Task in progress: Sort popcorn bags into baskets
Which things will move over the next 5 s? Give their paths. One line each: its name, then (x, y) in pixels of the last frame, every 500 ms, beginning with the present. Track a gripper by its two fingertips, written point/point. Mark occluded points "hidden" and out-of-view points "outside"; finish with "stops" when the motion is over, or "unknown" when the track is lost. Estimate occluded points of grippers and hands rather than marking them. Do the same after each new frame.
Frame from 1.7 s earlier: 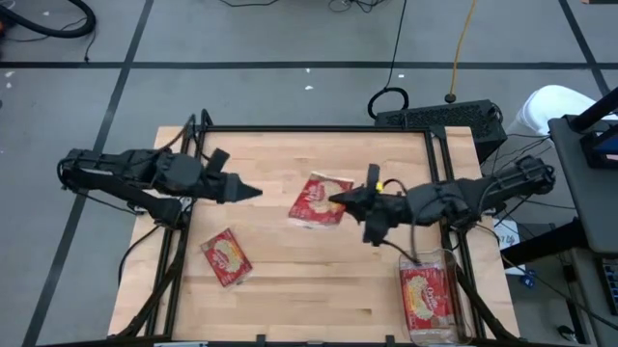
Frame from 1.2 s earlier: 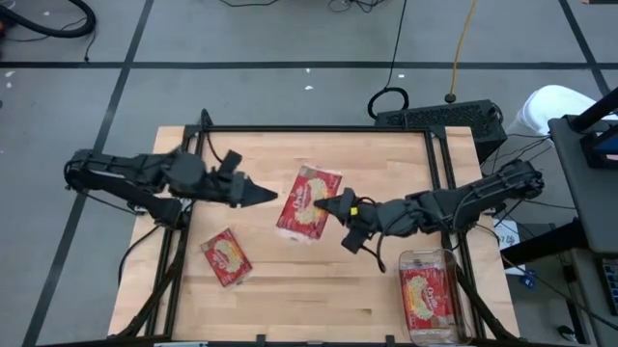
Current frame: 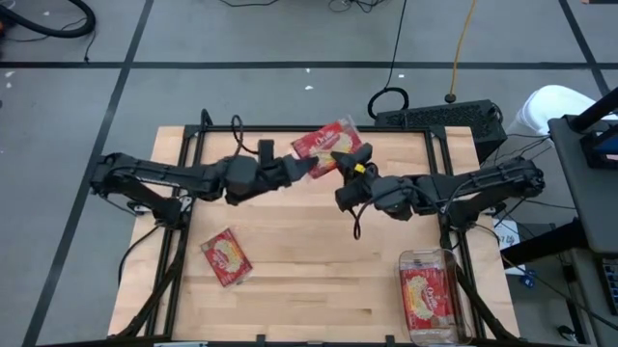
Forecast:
red popcorn bag: (327, 147) (299, 135) (288, 202) (292, 250) (300, 260) (306, 254) (316, 249) (334, 253) (370, 266) (418, 270) (435, 283)
robot's left gripper: (317, 156)/(318, 156) (286, 142)/(287, 142) (269, 202)/(269, 203) (273, 244)/(273, 245) (291, 253)/(290, 254) (295, 244)/(294, 245) (301, 236)/(301, 238) (303, 219)/(305, 228) (298, 216)/(300, 226) (296, 227)/(297, 237) (297, 222)/(299, 232)
robot's right gripper: (333, 157)/(333, 154) (324, 185)/(330, 171) (315, 219)/(320, 212) (321, 231)/(326, 225) (317, 254)/(320, 248) (317, 256)/(319, 248) (319, 245)/(319, 244) (340, 251)/(340, 251) (376, 265)/(376, 265) (423, 269)/(423, 269) (442, 282)/(442, 282)

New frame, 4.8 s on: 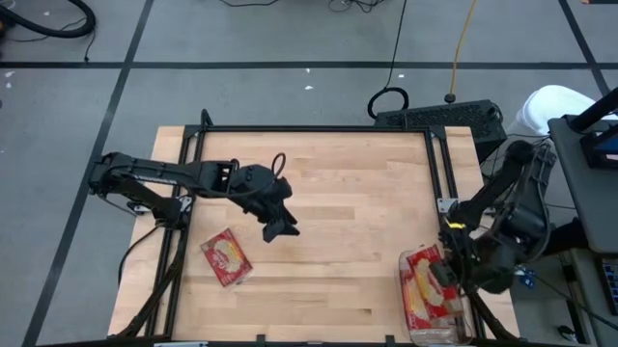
red popcorn bag: (435, 281) (436, 286) (431, 294) (427, 299) (426, 302) stops
robot's left gripper: (296, 223)/(299, 234) (298, 215)/(301, 225) (299, 210)/(303, 220) (299, 214)/(302, 225) (298, 217)/(301, 227) (298, 216)/(301, 226) (299, 214)/(302, 225) (272, 214)/(280, 223) (226, 231)/(237, 238) (211, 234)/(226, 246) (223, 239)/(231, 244)
robot's right gripper: (439, 280)/(439, 280) (441, 286)/(441, 286) (435, 292)/(436, 292) (436, 296)/(440, 294) (436, 297)/(444, 293) (427, 302)/(431, 299) (432, 302)/(432, 301) (420, 283)/(421, 283) (390, 248)/(390, 248) (396, 236)/(396, 236) (403, 233)/(403, 233)

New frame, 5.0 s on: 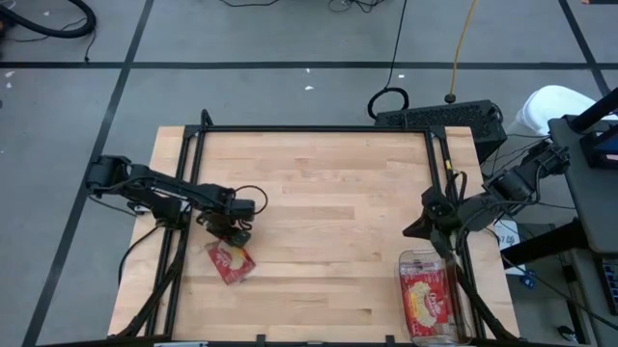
red popcorn bag: (230, 258) (271, 224) (293, 210) (304, 209) (311, 207) (319, 200) (333, 183) (341, 157) (350, 132) (352, 122) (351, 132)
robot's left gripper: (223, 239)/(231, 244) (264, 214)/(264, 214) (304, 180)/(304, 181) (308, 189)/(309, 190) (308, 190)/(308, 192) (303, 182)/(307, 190) (284, 176)/(293, 189) (306, 195)/(312, 208) (323, 173)/(328, 186) (335, 148)/(335, 161) (336, 144)/(335, 152)
robot's right gripper: (403, 233)/(403, 233) (397, 220)/(397, 219) (349, 221)/(350, 220) (321, 206)/(325, 204) (312, 199)/(317, 196) (317, 192)/(318, 192) (337, 177)/(338, 176) (338, 174)/(338, 174) (359, 136)/(359, 135) (372, 117)/(372, 116) (369, 126)/(369, 125)

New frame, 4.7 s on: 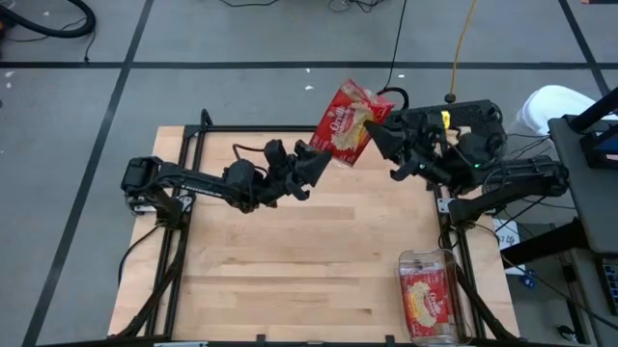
red popcorn bag: (351, 122) (351, 139) (350, 155) (334, 188) (308, 230) (303, 250) (310, 251) (324, 247) (372, 242) (414, 252) (440, 263)
robot's left gripper: (333, 141)/(333, 153) (338, 147)/(337, 148) (335, 151)/(335, 151) (300, 189)/(300, 189) (288, 222)/(287, 222) (286, 240)/(286, 240) (293, 242)/(293, 242) (299, 229)/(299, 233) (292, 211)/(297, 224) stops
robot's right gripper: (368, 123)/(368, 122) (372, 127)/(371, 127) (388, 142)/(387, 138) (382, 163)/(384, 156) (331, 221)/(336, 210) (311, 240)/(314, 229) (315, 243)/(316, 237) (321, 244)/(321, 243) (375, 238)/(376, 237) (418, 253)/(419, 252) (445, 260)/(446, 259)

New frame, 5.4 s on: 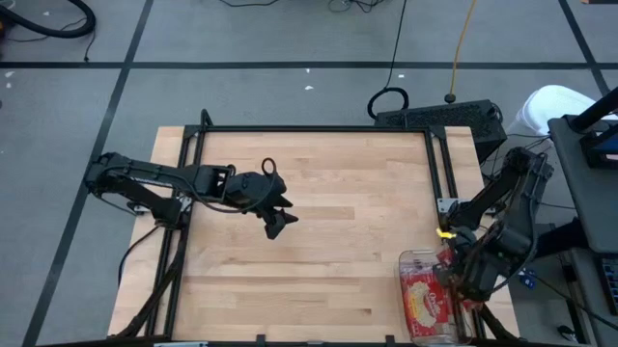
red popcorn bag: (459, 278) (447, 292) (446, 294) stops
robot's left gripper: (292, 206)/(298, 219) (293, 200)/(299, 213) (293, 203)/(298, 217) (292, 211)/(297, 225) (300, 204)/(303, 220) (311, 202)/(311, 203) (311, 188)/(312, 189) (312, 189)/(312, 191) (309, 184)/(309, 186) (309, 198)/(309, 199) (274, 192)/(274, 192)
robot's right gripper: (462, 272)/(463, 272) (455, 282)/(456, 282) (451, 297)/(457, 295) (426, 281)/(433, 279) (392, 236)/(396, 231) (401, 205)/(402, 205) (413, 198)/(413, 198) (405, 216)/(405, 216) (398, 227)/(398, 227) (392, 232)/(392, 232) (391, 229)/(391, 229)

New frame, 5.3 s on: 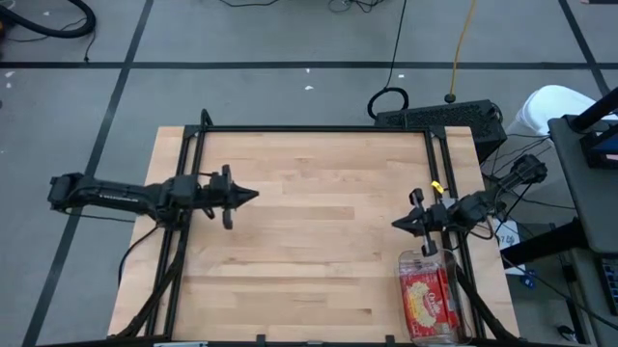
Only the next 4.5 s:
robot's left gripper: (260, 194)/(260, 194) (253, 196)/(253, 197) (253, 200)/(253, 200) (253, 202)/(253, 202) (253, 202)/(253, 202) (253, 202)/(253, 202) (251, 199)/(251, 199) (250, 200)/(250, 200) (249, 209)/(249, 209) (240, 206)/(240, 206)
robot's right gripper: (392, 226)/(392, 226) (397, 222)/(397, 222) (394, 227)/(394, 227) (392, 225)/(392, 225) (392, 218)/(392, 218) (390, 210)/(390, 210) stops

